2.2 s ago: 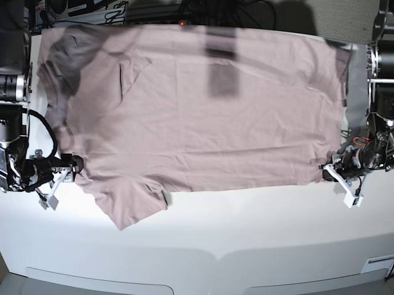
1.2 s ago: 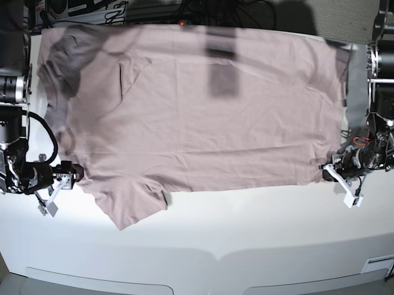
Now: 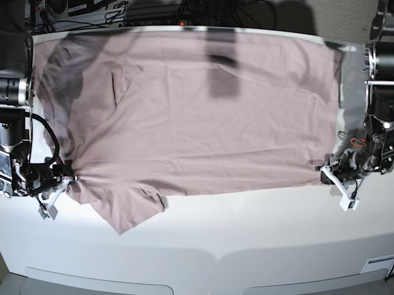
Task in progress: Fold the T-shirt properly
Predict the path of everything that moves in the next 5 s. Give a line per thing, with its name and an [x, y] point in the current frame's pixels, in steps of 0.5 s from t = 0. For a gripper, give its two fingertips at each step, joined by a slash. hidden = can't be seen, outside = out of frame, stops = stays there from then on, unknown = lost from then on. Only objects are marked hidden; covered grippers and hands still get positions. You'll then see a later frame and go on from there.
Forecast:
dusty pink T-shirt: [185, 116] [185, 125] [185, 132] [184, 129] [182, 122] [183, 116] [183, 109] [186, 105] [188, 103] [189, 100] [191, 91]
robot's left gripper: [323, 179]/[322, 179] [317, 206]/[317, 206] [331, 206]/[330, 206] [321, 186]/[321, 186] [334, 177]/[333, 177] [330, 173]/[329, 173] [333, 151]/[332, 151] [339, 128]/[339, 128] [336, 103]/[336, 103] [341, 101]/[340, 101] [343, 91]/[342, 91]
robot's right gripper: [72, 180]/[72, 180] [80, 193]/[79, 193] [72, 206]/[71, 206] [75, 190]/[74, 190] [50, 182]/[49, 182] [45, 177]/[44, 178] [34, 152]/[33, 152] [42, 142]/[41, 143] [50, 111]/[49, 111] [49, 101]/[48, 102] [55, 78]/[54, 78]

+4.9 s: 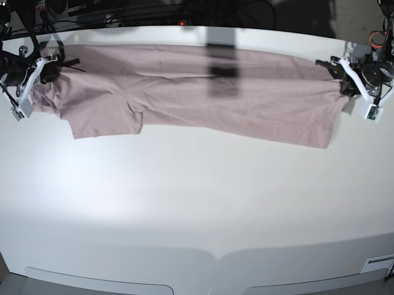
dusty pink T-shirt: [191, 92] [191, 91] [191, 91] [191, 91] [191, 99] [190, 119] [190, 136] [193, 142] stops
robot's left gripper: [343, 91]/[342, 91] [355, 93]/[341, 87] [346, 123]/[332, 119] [315, 115]/[301, 112] [296, 97]/[283, 96] [296, 119]/[284, 119] [298, 142]/[287, 143] [317, 140]/[307, 141] [340, 168]/[327, 167] [354, 161]/[331, 157] [366, 163]/[347, 164]
robot's right gripper: [52, 80]/[51, 81] [68, 69]/[53, 77] [78, 106]/[65, 113] [98, 108]/[82, 113] [102, 97]/[88, 99] [117, 125]/[104, 125] [116, 144]/[102, 144] [109, 170]/[95, 170] [98, 196]/[83, 199] [98, 195]/[83, 197] [103, 194]/[88, 196]

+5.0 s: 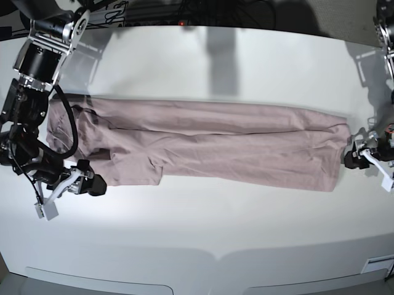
dusty pink T-shirt: [193, 143] [193, 143] [192, 142] [191, 141] [186, 137] [183, 139] [175, 140] [159, 141] [153, 141] stops
robot's left gripper: [366, 163]/[347, 164] [332, 146]/[319, 153] [317, 147]/[305, 153] [315, 142]/[314, 142] [301, 150]/[301, 150] [305, 159]/[304, 160] [288, 157]/[287, 157] [236, 163]/[235, 163] [206, 157]/[205, 157] [182, 151]/[167, 145] [189, 170]/[169, 160]
robot's right gripper: [103, 194]/[88, 196] [104, 196]/[90, 199] [105, 198]/[91, 200] [105, 198]/[91, 200] [103, 205]/[90, 207] [102, 213]/[88, 215] [101, 219]/[87, 220] stops

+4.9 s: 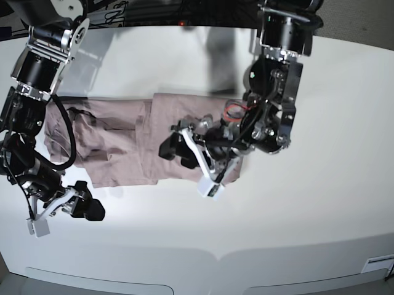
dusty pink T-shirt: [151, 140] [151, 140] [151, 140] [153, 141] [155, 141] [157, 141] [156, 141] [156, 141] [156, 141] [160, 142] [170, 147]
robot's left gripper: [181, 159]/[162, 151] [242, 230]/[220, 218] [241, 248]/[218, 237] [242, 247]/[218, 236] [242, 245]/[218, 234] [243, 242]/[220, 231] [243, 242]/[219, 231] [243, 241]/[220, 231] [245, 241]/[222, 230] [245, 241]/[222, 230] [259, 223]/[237, 212]
robot's right gripper: [101, 219]/[87, 221] [73, 204]/[57, 206] [29, 148]/[15, 146] [49, 133]/[40, 128] [77, 148]/[67, 144] [67, 144]/[58, 141] [57, 146]/[41, 141] [63, 141]/[51, 133] [74, 138]/[66, 130] [75, 139]/[75, 138] [76, 178]/[75, 177]

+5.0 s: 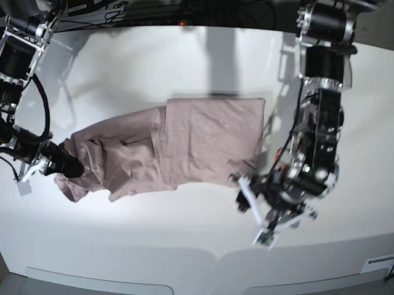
dusty pink T-shirt: [170, 147] [168, 156] [193, 154] [204, 150] [212, 150] [212, 150] [211, 150] [214, 147] [228, 133] [236, 122] [247, 119]
robot's left gripper: [259, 223]/[237, 212] [240, 140]/[220, 129] [238, 136]/[219, 123] [280, 160]/[261, 147] [342, 208]/[321, 199] [333, 197]/[310, 192] [234, 153]/[211, 146] [222, 124]/[200, 117] [256, 132]/[235, 123] [278, 136]/[259, 126] [278, 161]/[258, 150]
robot's right gripper: [76, 178]/[75, 177] [83, 195]/[82, 195] [156, 201]/[155, 202] [209, 179]/[208, 179] [244, 174]/[235, 178] [246, 206]/[235, 212] [193, 202]/[183, 206] [183, 175]/[173, 178] [187, 132]/[179, 139] [197, 99]/[189, 105] [219, 77]/[212, 83]

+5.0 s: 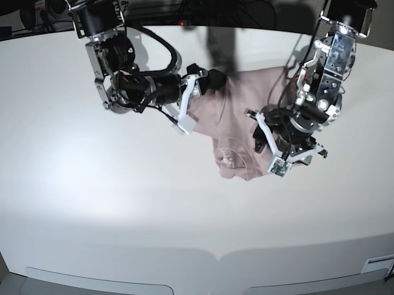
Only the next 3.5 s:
robot's left gripper: [278, 161]/[258, 150] [278, 161]/[258, 150] [289, 195]/[268, 185] [340, 179]/[320, 175] [353, 82]/[333, 74] outside outside outside
robot's right gripper: [219, 77]/[212, 83] [238, 63]/[232, 68] [206, 132]/[198, 138] [119, 168]/[109, 171] [82, 90]/[73, 94] outside/[77, 0] outside outside

